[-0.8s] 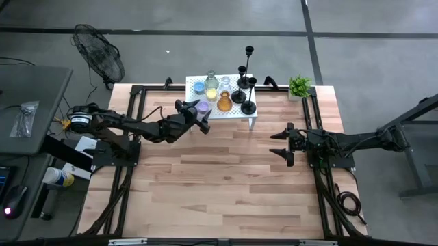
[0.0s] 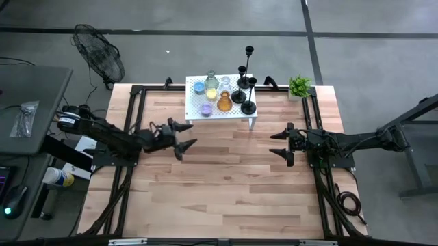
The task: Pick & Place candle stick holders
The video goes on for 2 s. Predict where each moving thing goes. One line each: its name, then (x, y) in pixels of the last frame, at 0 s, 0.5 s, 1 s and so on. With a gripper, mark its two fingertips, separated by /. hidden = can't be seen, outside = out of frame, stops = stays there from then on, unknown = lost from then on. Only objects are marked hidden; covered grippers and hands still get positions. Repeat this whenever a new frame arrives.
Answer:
robot's left gripper: (194, 127)/(198, 140) (184, 125)/(186, 139) (173, 121)/(174, 136) (169, 136)/(165, 152) (171, 131)/(170, 147)

